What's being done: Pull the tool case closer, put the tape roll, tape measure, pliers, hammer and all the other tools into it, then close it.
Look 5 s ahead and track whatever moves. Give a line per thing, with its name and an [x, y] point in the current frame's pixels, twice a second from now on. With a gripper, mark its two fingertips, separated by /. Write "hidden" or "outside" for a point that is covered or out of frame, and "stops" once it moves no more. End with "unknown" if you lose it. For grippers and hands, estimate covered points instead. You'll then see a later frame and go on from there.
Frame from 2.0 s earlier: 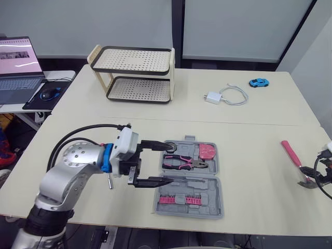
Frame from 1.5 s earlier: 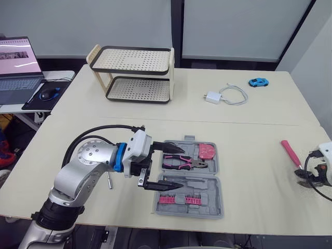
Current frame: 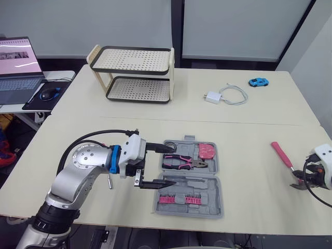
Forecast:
pink-handled hammer: [291, 166] [291, 166] [279, 163] [256, 166] [246, 167] [245, 167] [248, 166] [239, 170] [209, 183] [193, 189] [189, 189]
left gripper: [176, 150]/[176, 183] [179, 150]/[179, 183] [175, 150]/[175, 182] [175, 151]/[175, 184] [176, 153]/[175, 185] [177, 153]/[176, 186] [171, 153]/[169, 184] [156, 162]/[153, 193] [144, 176]/[136, 208] [142, 180]/[134, 212] [144, 180]/[136, 213]
right gripper: [292, 173]/[297, 170] [288, 173]/[297, 169] [280, 171]/[286, 168] [257, 174]/[263, 170] [249, 175]/[257, 170] [244, 174]/[253, 169] [250, 173]/[256, 168] [243, 174]/[246, 170] [217, 185]/[218, 181] [201, 191]/[201, 187] [197, 190]/[197, 186]

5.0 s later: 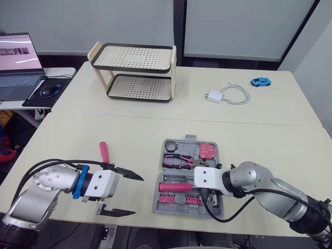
left gripper: [144, 180]/[136, 213] [147, 177]/[140, 210] [147, 176]/[141, 208] [147, 175]/[142, 207] [133, 159]/[137, 187] [60, 171]/[79, 181] [46, 179]/[67, 184] [49, 182]/[72, 184] [65, 173]/[88, 173] [83, 162]/[107, 161] [95, 155]/[118, 153]
right gripper: [197, 190]/[197, 186] [192, 190]/[194, 186] [187, 188]/[189, 185] [187, 189]/[189, 187] [189, 178]/[190, 175] [260, 177]/[261, 172] [270, 185]/[275, 163] [234, 176]/[234, 147] [221, 175]/[219, 146] [214, 177]/[212, 148] [211, 179]/[208, 150]

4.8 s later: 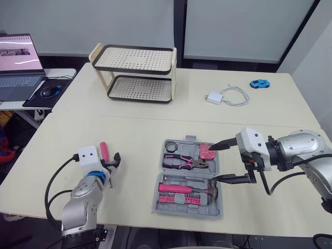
pink-handled screwdriver: [105, 163] [105, 163] [105, 163] [104, 165] [113, 169] [123, 172] [131, 175] [132, 175] [129, 176] [127, 177] [126, 175]
left gripper: [94, 155]/[118, 153] [96, 155]/[119, 153] [103, 158]/[109, 157] [101, 161]/[107, 160] [109, 164]/[120, 165] [118, 167]/[133, 169] [122, 166]/[138, 173] [112, 150]/[113, 172] [113, 158]/[122, 168] [118, 170]/[131, 169] [123, 173]/[129, 173]
right gripper: [211, 178]/[208, 149] [212, 181]/[209, 151] [214, 180]/[210, 151] [215, 181]/[212, 151] [216, 182]/[213, 153] [217, 184]/[214, 154] [216, 185]/[213, 156] [210, 187]/[209, 156] [200, 187]/[203, 158] [193, 189]/[197, 160] [193, 192]/[196, 162]

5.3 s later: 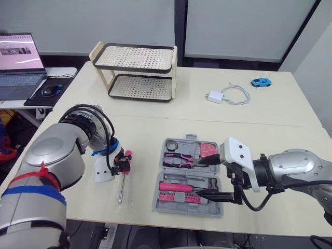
pink-handled screwdriver: [125, 174] [123, 169] [127, 159] [119, 163] [117, 167] [121, 164] [123, 163] [125, 163] [127, 163] stops
left gripper: [122, 171]/[129, 172] [120, 165]/[127, 166] [124, 156]/[130, 156] [115, 160]/[122, 159] [113, 167]/[119, 164] [119, 163]/[124, 167] [121, 161]/[127, 165] [117, 159]/[127, 164] [113, 158]/[126, 163] [111, 158]/[127, 164] [122, 157]/[137, 163]
right gripper: [195, 192]/[198, 162] [193, 192]/[196, 162] [192, 189]/[195, 160] [191, 187]/[195, 158] [187, 186]/[192, 157] [187, 185]/[192, 156] [186, 182]/[191, 154] [186, 179]/[191, 152] [186, 176]/[192, 149] stops

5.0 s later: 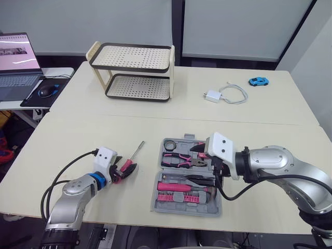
pink-handled screwdriver: [128, 163] [128, 163] [135, 180] [164, 195] [181, 201] [184, 203] [186, 205] stops
left gripper: [122, 157]/[137, 163] [127, 159]/[134, 163] [136, 176]/[139, 183] [161, 190]/[162, 201] [179, 197]/[180, 207] [183, 198]/[184, 208] [185, 200]/[186, 209] [187, 199]/[188, 214] [186, 190]/[187, 211] [177, 202]/[178, 206] [182, 206]/[183, 210]
right gripper: [184, 176]/[189, 150] [184, 177]/[189, 150] [198, 182]/[203, 154] [215, 197]/[219, 168] [222, 206]/[225, 176] [222, 207]/[225, 177] [222, 207]/[225, 177] [222, 206]/[225, 176] [222, 206]/[224, 176] [220, 203]/[225, 173] [220, 202]/[225, 173]

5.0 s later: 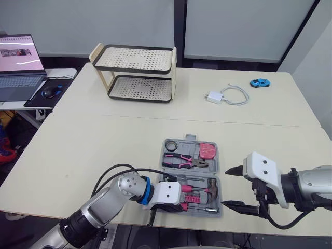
pink-handled hammer: [188, 189] [188, 189] [188, 189] [188, 189] [188, 189] [187, 192] [187, 199] stops
pink-handled screwdriver: [187, 207] [187, 207] [187, 207] [187, 207] [186, 208] [185, 210] [186, 219] stops
grey tool case: [189, 177] [189, 177] [189, 177] [189, 177] [189, 178] [188, 180] [187, 186] stops
left gripper: [182, 206]/[183, 210] [169, 200]/[170, 203] [137, 169]/[137, 172] [155, 167]/[155, 169] [162, 168]/[163, 170] [163, 171]/[164, 173] [160, 178]/[160, 180] [153, 177]/[153, 178] [150, 178]/[150, 181] [163, 194]/[163, 196] [177, 209]/[177, 212]
right gripper: [220, 202]/[225, 173] [221, 191]/[227, 163] [237, 174]/[241, 164] [224, 179]/[225, 177] [217, 178]/[218, 176] [213, 177]/[214, 176] [214, 183]/[215, 181] [218, 183]/[219, 181] [223, 183]/[223, 181] [225, 181]/[226, 179] [228, 179]/[228, 177]

